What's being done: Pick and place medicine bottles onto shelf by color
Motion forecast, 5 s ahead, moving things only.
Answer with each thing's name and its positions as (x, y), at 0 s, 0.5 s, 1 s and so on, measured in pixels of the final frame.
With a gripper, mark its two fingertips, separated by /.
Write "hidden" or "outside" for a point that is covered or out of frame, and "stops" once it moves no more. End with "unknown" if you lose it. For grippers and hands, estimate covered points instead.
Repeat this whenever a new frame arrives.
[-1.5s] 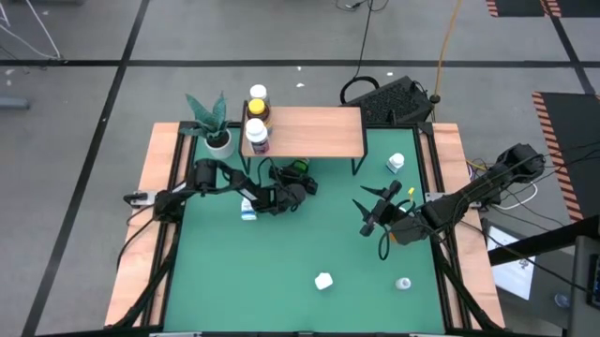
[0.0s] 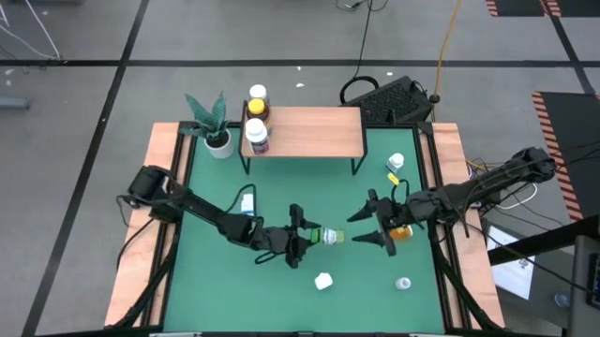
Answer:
green-capped bottle: (327, 236) (325, 234) (322, 233) (324, 228) (328, 222) (332, 216) (338, 211) (344, 206) (341, 209) (338, 213) (336, 216)
robot's left gripper: (321, 226)/(319, 240) (316, 222)/(312, 234) (317, 222)/(312, 233) (317, 215)/(313, 227) (315, 197)/(320, 215) (314, 195)/(320, 216) (310, 192)/(317, 213) (310, 192)/(317, 211) (311, 191)/(317, 208) stops
robot's right gripper: (352, 238)/(347, 220) (341, 233)/(335, 219) (331, 238)/(326, 224) (331, 238)/(326, 228) (325, 231)/(322, 218) (328, 217)/(329, 203) (337, 209)/(340, 196) (337, 214)/(339, 201) (337, 215)/(339, 202) (334, 225)/(333, 212) (331, 225)/(331, 212)

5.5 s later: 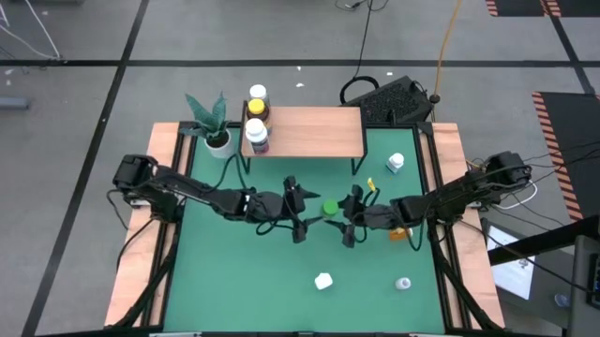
green-capped bottle: (329, 210) (327, 213) (324, 215) (322, 217) (322, 217) (324, 217) (325, 217) (322, 214) (307, 192) (301, 142) (292, 103)
robot's left gripper: (320, 195)/(324, 215) (322, 198)/(325, 220) (325, 203)/(326, 224) (327, 206)/(328, 222) (327, 207)/(327, 221) (326, 207)/(327, 221) (325, 207)/(326, 221) (324, 206)/(325, 219) (310, 186)/(312, 200) (301, 128)/(306, 144) (289, 90)/(295, 104)
robot's right gripper: (325, 219)/(328, 206) (321, 223)/(323, 209) (318, 225)/(320, 211) (318, 225)/(320, 211) (318, 225)/(320, 211) (320, 225)/(322, 212) (327, 227)/(328, 213) (324, 227)/(326, 211) (332, 225)/(335, 206) (343, 230)/(344, 212) (341, 229)/(342, 212)

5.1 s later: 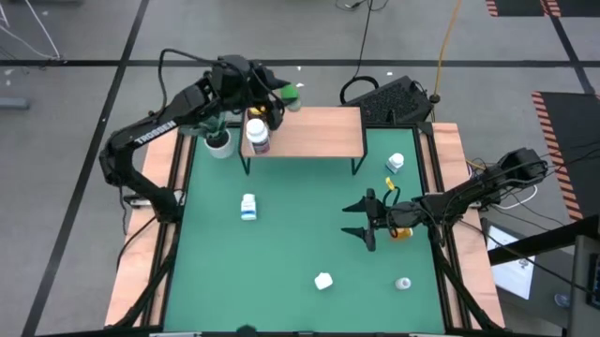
robot's left gripper: (290, 86)/(296, 99) (296, 84)/(302, 95) (293, 85)/(299, 95) (290, 90)/(296, 99) (292, 93)/(298, 103) (293, 92)/(298, 103) (291, 86)/(299, 102) (277, 92)/(283, 109) (284, 178)/(283, 193) (297, 224)/(295, 238) (301, 241)/(298, 256)
robot's right gripper: (341, 228)/(342, 210) (340, 227)/(342, 209) (341, 227)/(342, 209) (341, 227)/(342, 209) (341, 227)/(342, 209) (341, 227)/(342, 209) (341, 227)/(342, 209) (340, 225)/(341, 208) (346, 249)/(341, 231) (338, 245)/(337, 226) (343, 275)/(337, 257)

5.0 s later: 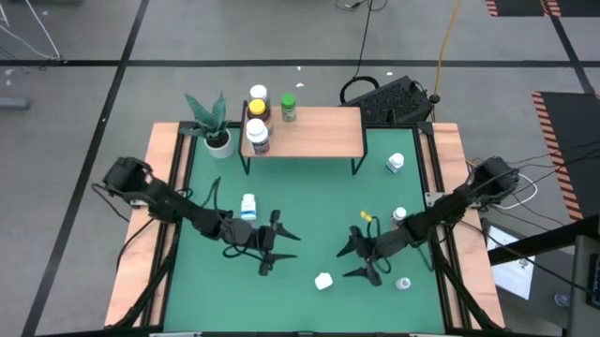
square white bottle: (323, 281) (322, 282) (313, 287) (314, 287) (314, 287) (313, 286) (316, 283) (319, 280) stops
robot's left gripper: (301, 241)/(298, 256) (313, 267)/(310, 287) (315, 273)/(313, 294) (314, 276)/(312, 294) (316, 276)/(312, 295) (309, 271)/(307, 289) (311, 268)/(310, 286) (313, 268)/(313, 287) stops
robot's right gripper: (343, 275)/(337, 257) (331, 280)/(325, 262) (325, 294)/(319, 275) (323, 290)/(319, 271) (323, 290)/(319, 271) (324, 289)/(321, 269) (318, 294)/(317, 273) (317, 292)/(319, 271) (320, 286)/(324, 266) (317, 282)/(321, 264) (316, 282)/(317, 270)

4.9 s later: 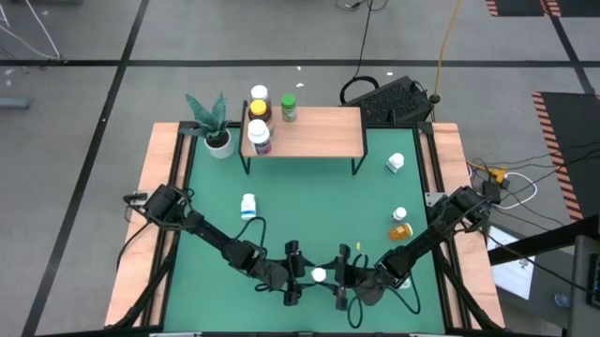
square white bottle: (319, 274) (318, 284) (317, 285) (316, 286) (316, 286) (316, 272) (316, 267) (316, 267) (316, 267) (313, 220) (307, 167)
robot's left gripper: (315, 266)/(316, 285) (315, 271)/(313, 290) (314, 277)/(311, 295) (320, 279)/(316, 297) (319, 282)/(316, 294) (319, 264)/(319, 276) (319, 260)/(319, 272) (319, 259)/(320, 271) (319, 261)/(320, 273) (298, 239)/(303, 259) (287, 220)/(295, 239)
robot's right gripper: (316, 282)/(317, 270) (316, 292)/(315, 279) (314, 291)/(313, 278) (314, 292)/(312, 279) (313, 293)/(312, 280) (311, 277)/(313, 260) (312, 277)/(314, 260) (311, 272)/(315, 256) (312, 272)/(314, 261) (309, 247)/(309, 235) (300, 162)/(302, 150)

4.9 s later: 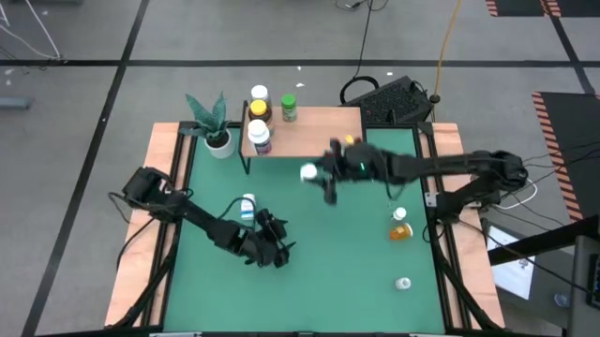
square white bottle: (309, 173) (296, 142) (288, 123) stops
white bottle with blue label: (248, 207) (248, 207) (248, 207) (248, 207) (248, 207) (248, 207) (248, 207) (249, 207) (260, 206) (280, 211) (295, 223)
robot's left gripper: (288, 223)/(296, 243) (289, 217)/(297, 236) (290, 216)/(298, 235) (291, 216)/(298, 235) (290, 217)/(298, 235) (271, 217)/(281, 234) (245, 207)/(261, 217) (242, 207)/(260, 215) (249, 206)/(260, 211) (281, 209)/(289, 219) (293, 215)/(300, 228)
robot's right gripper: (303, 177)/(305, 166) (289, 133)/(291, 123) (281, 127)/(282, 117) (282, 126)/(285, 114) (286, 126)/(288, 112) (310, 179)/(314, 162) (328, 211)/(329, 196) (329, 210)/(329, 195) (328, 210)/(329, 196) (321, 211)/(324, 198) (310, 216)/(313, 202)

